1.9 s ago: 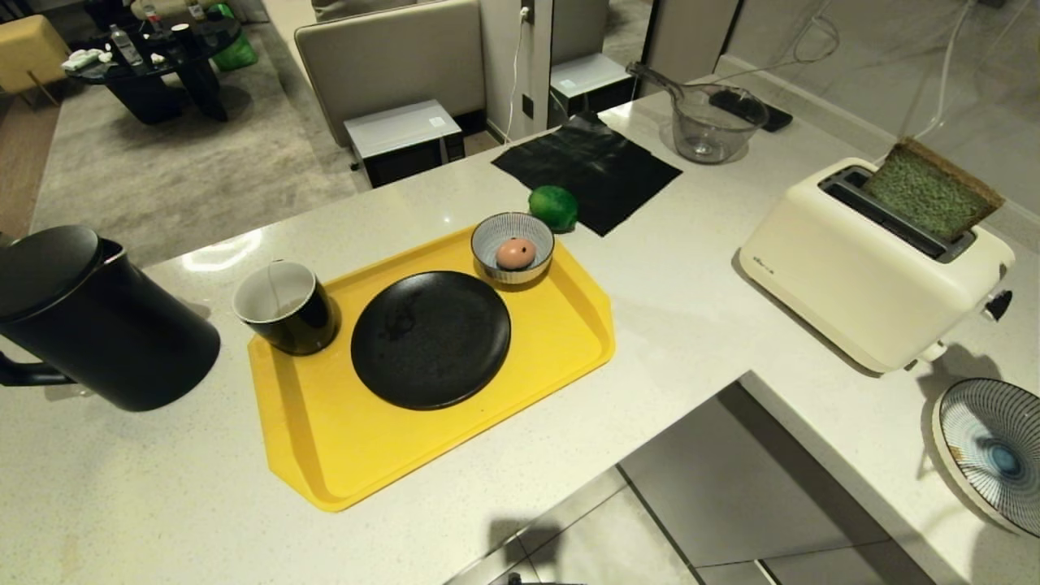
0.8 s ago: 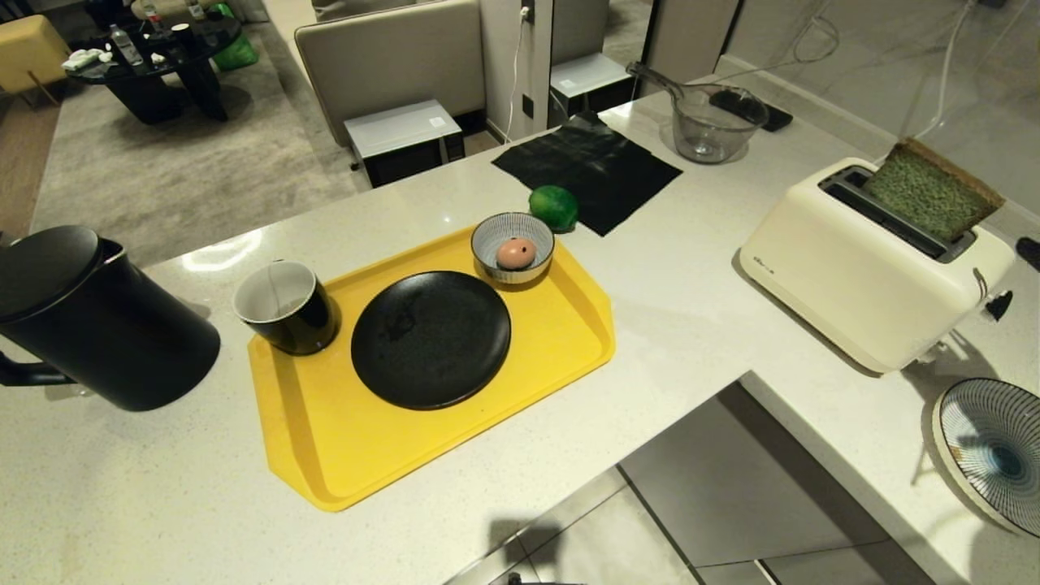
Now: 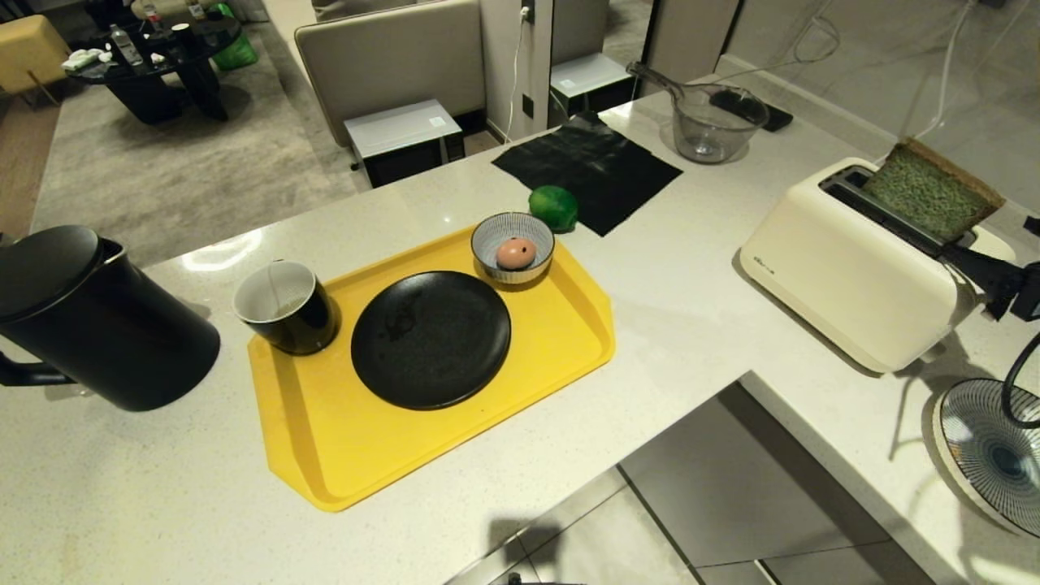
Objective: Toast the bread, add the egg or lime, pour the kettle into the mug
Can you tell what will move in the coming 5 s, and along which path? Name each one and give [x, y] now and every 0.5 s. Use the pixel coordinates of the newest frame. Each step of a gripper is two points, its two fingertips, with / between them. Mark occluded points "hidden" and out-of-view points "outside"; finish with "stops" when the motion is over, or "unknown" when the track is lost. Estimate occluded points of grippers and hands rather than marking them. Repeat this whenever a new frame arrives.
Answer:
green bread slice: [916, 208] [916, 208] [916, 208] [916, 208] [925, 198] [941, 180] [975, 141] [987, 131] [991, 130] stops
robot's right gripper: [942, 246]/[1026, 223] [922, 231]/[1005, 210] [921, 218]/[1007, 197] [914, 206]/[997, 185] [938, 197]/[972, 190] [966, 182]/[969, 182] [1012, 142]/[1015, 141] [1034, 129]/[1037, 128] [1038, 130]/outside outside outside

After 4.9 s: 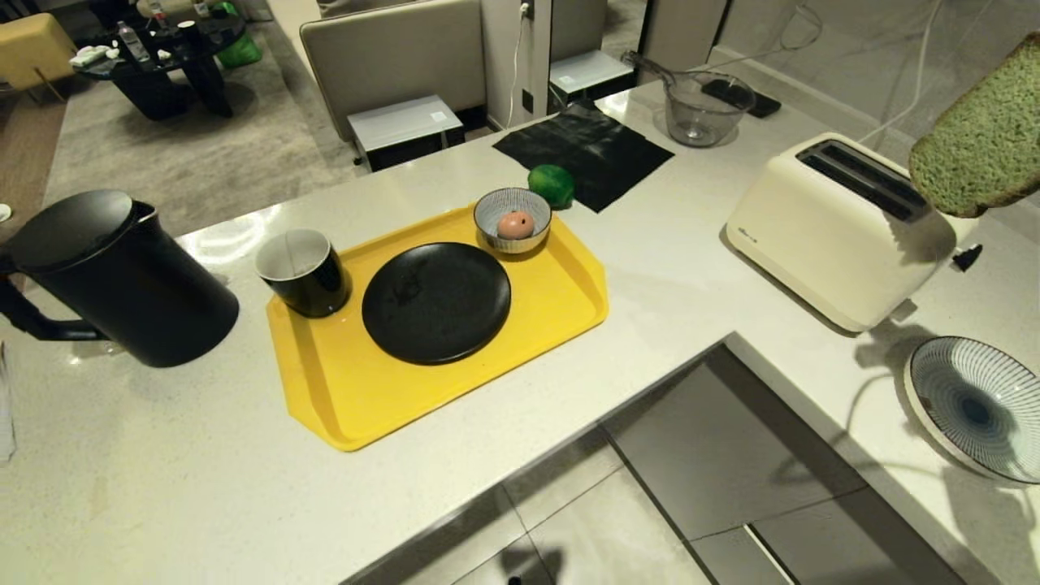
green bread slice: [996, 130] [992, 132] [998, 133] [1008, 135] [1004, 133] [995, 137] [969, 160] [856, 225] [780, 237] [735, 240] [702, 240]
robot's right gripper: outside outside outside outside outside outside outside [897, 214]/[899, 213] [797, 222]/[800, 222] [754, 221]/[757, 221] [720, 222]/[723, 222]

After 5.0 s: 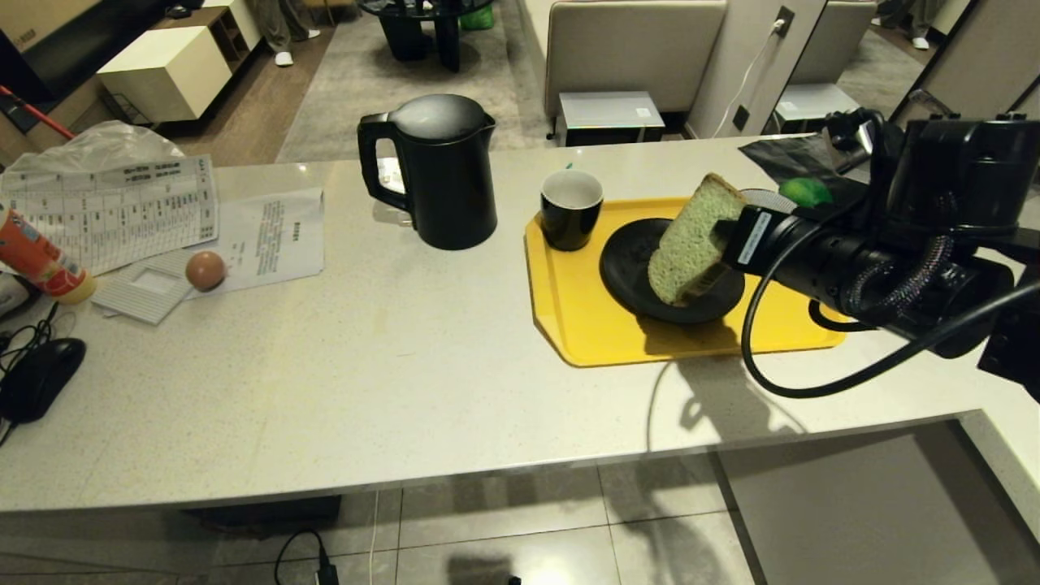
green bread slice: [702, 240] [685, 247] [674, 252] [669, 260] [680, 264] [694, 266] [695, 268] [695, 269] [693, 271] [687, 273] [683, 275]
robot's right gripper: [720, 222]/[723, 222] [704, 229]/[706, 229] [692, 232]/[694, 232] [683, 244]/[685, 245] [699, 255]/[702, 256] [726, 257]/[729, 257] [727, 260]/[730, 261] [726, 262]/[729, 262] [725, 260]/[728, 260] [717, 266]/[719, 266] [715, 273]/[718, 274]

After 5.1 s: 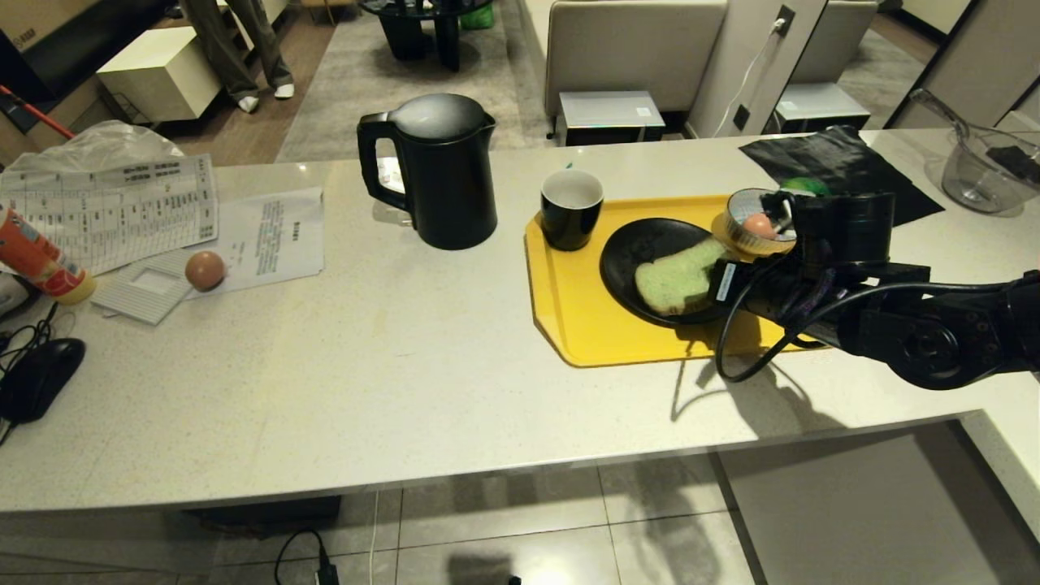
robot's right gripper: [714, 271]/[717, 271] [702, 263]/[727, 267] [693, 265]/[746, 270] [702, 265]/[773, 254] [741, 236]/[827, 228] [830, 191]/[899, 187] [897, 183]/[899, 183] [908, 182]/[910, 182] [939, 176]/[941, 176] [942, 215]/[944, 214] [985, 248]/[987, 248]

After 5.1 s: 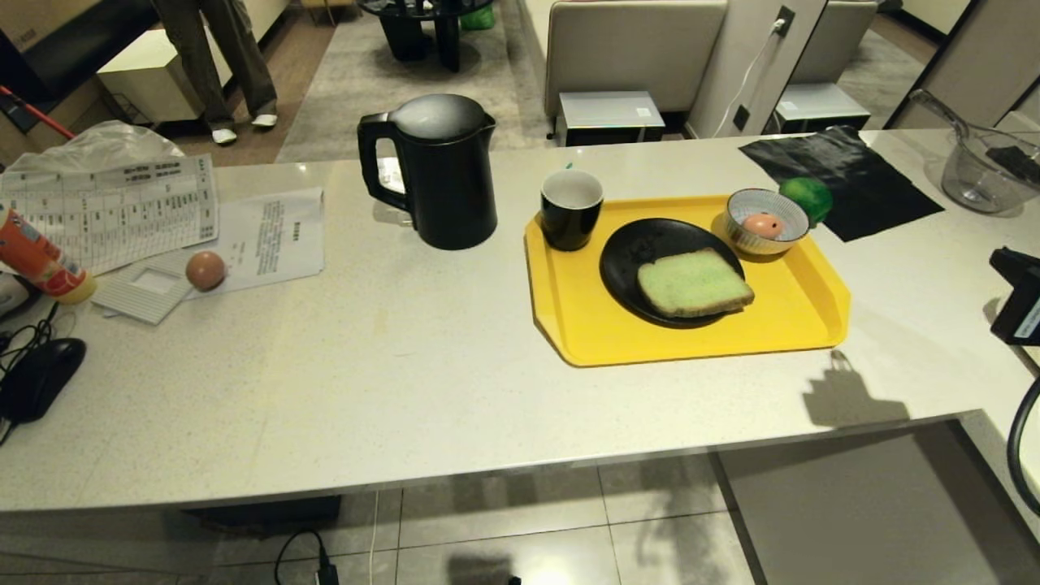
robot's right gripper: [993, 251]/[995, 251] outside outside outside outside outside outside outside outside outside outside

